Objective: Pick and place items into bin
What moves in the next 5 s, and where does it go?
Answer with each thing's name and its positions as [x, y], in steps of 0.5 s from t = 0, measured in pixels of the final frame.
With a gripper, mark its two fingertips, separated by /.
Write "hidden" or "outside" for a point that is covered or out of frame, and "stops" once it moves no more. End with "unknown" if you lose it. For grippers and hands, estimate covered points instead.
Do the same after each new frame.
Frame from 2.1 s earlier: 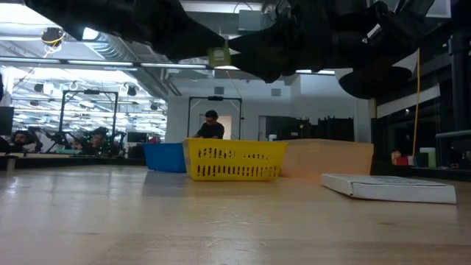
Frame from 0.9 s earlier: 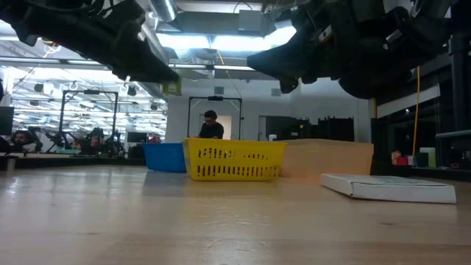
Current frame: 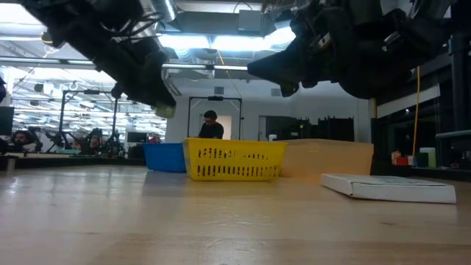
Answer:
small green box: [166, 108] [177, 119] [171, 140] hidden hidden hidden hidden hidden hidden hidden hidden
robot's left gripper: [167, 107]/[173, 105] [179, 117]/[185, 117] [176, 139]/[182, 140] [175, 140]/[182, 143] [185, 130]/[190, 133] [182, 91]/[182, 89] [133, 70]/[130, 64] [29, 63]/[29, 62] outside outside outside
robot's right gripper: [247, 69]/[247, 69] [247, 71]/[247, 71] [247, 74]/[247, 74] [247, 74]/[247, 74] [247, 75]/[247, 75] [249, 82]/[249, 82] [251, 77]/[251, 77] [249, 79]/[249, 79] [249, 85]/[249, 85] [247, 121]/[247, 121] [236, 95]/[236, 95]

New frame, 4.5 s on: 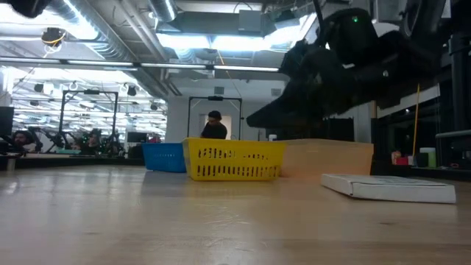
bundled white cable: hidden hidden hidden hidden hidden hidden hidden hidden hidden [53, 18] [156, 56]
robot's left gripper: outside outside outside outside outside outside outside outside outside [73, 20]/[71, 17] [156, 61]/[155, 60]
robot's right gripper: [247, 121]/[247, 121] [236, 95]/[236, 95] [240, 89]/[240, 89] [240, 88]/[240, 88] [240, 88]/[240, 88] [240, 88]/[240, 88] [240, 88]/[240, 88] [240, 88]/[240, 88] [241, 87]/[241, 87] [246, 69]/[246, 69] [247, 67]/[247, 67]

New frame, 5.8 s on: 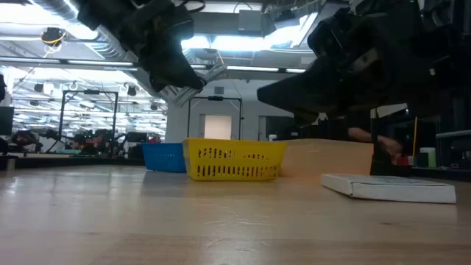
bundled white cable: [199, 85] [221, 107] [224, 119] [229, 139] [233, 160] stops
robot's left gripper: [199, 89]/[200, 88] [217, 111]/[217, 110] [219, 122]/[219, 121] [218, 131]/[219, 129] [219, 129]/[219, 126] [218, 94]/[218, 94] [235, 81]/[235, 81] [251, 43]/[251, 43] [248, 24]/[248, 24] [250, 28]/[249, 27] [249, 29]/[249, 28]
robot's right gripper: [258, 96]/[258, 96] [248, 87]/[248, 87] [246, 82]/[246, 82] [246, 79]/[246, 79] [246, 79]/[246, 79] [245, 79]/[245, 79] [272, 90]/[272, 90] [352, 103]/[352, 103] [421, 140]/[421, 140] [371, 169]/[371, 169] [352, 171]/[352, 171]

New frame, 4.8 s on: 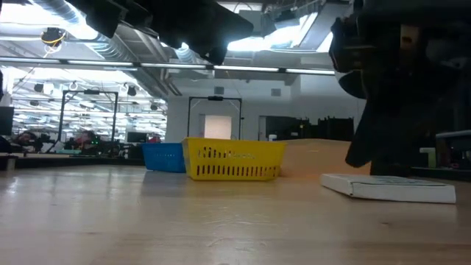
flat white cardboard box: [386, 188] [386, 186] [406, 193] [434, 197] [450, 197] [450, 197] [448, 195] [447, 197] [446, 194] [441, 193] [436, 193]
robot's left gripper: [249, 29]/[249, 29] [249, 29]/[249, 28] [249, 28]/[249, 28] [249, 28]/[249, 28] [249, 27]/[249, 27] [249, 26]/[249, 26] [241, 13]/[241, 13] [244, 19]/[244, 19] [244, 19]/[244, 19] [252, 42]/[251, 38] [295, 80]/[301, 49]
robot's right gripper: [350, 166]/[350, 166] [356, 184]/[356, 184] [434, 219]/[434, 219] outside outside outside outside outside outside outside outside

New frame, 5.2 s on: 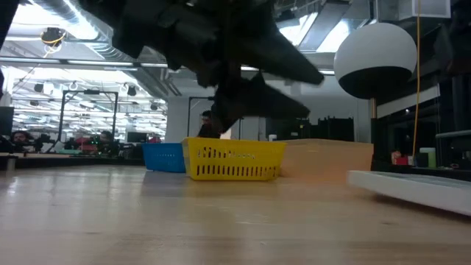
flat white cardboard box: [434, 194] [413, 194] [403, 193] [403, 193] [402, 193] [401, 193] [392, 193] [381, 192] [374, 188] [372, 179] [366, 148]
robot's left gripper: [305, 109]/[317, 78] [298, 130]/[314, 100] [282, 150]/[299, 129] [297, 169]/[316, 145] [296, 173]/[316, 150] [295, 173]/[317, 149] [292, 178]/[317, 152] [289, 185]/[315, 159] [298, 186]/[324, 153] [306, 178]/[323, 152] [315, 148]/[318, 140]
robot's right gripper: outside outside outside outside outside outside outside outside [465, 216]/[465, 216] [456, 213]/[456, 213] [458, 189]/[458, 189]

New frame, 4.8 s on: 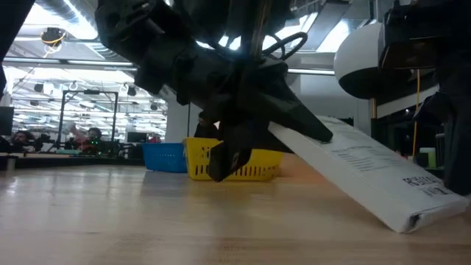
flat white cardboard box: [369, 172] [361, 112] [291, 20] [277, 38] [272, 47] [274, 67] [279, 91] [286, 115] [286, 125] [283, 137] hidden
robot's left gripper: [317, 155]/[321, 147] [305, 98]/[307, 89] [265, 16]/[265, 11] [255, 32]/[255, 29] [252, 48]/[251, 45] [251, 70]/[252, 68] [279, 100]/[279, 99] [277, 118]/[279, 116] [275, 123]/[277, 121] [273, 126]/[277, 122] [257, 90]/[260, 86]
robot's right gripper: [450, 207]/[450, 207] [466, 150]/[465, 150] [415, 78]/[415, 78] [359, 78]/[359, 78] [321, 86]/[321, 86] [283, 107]/[283, 107] [308, 84]/[308, 84] [307, 93]/[307, 93] stops

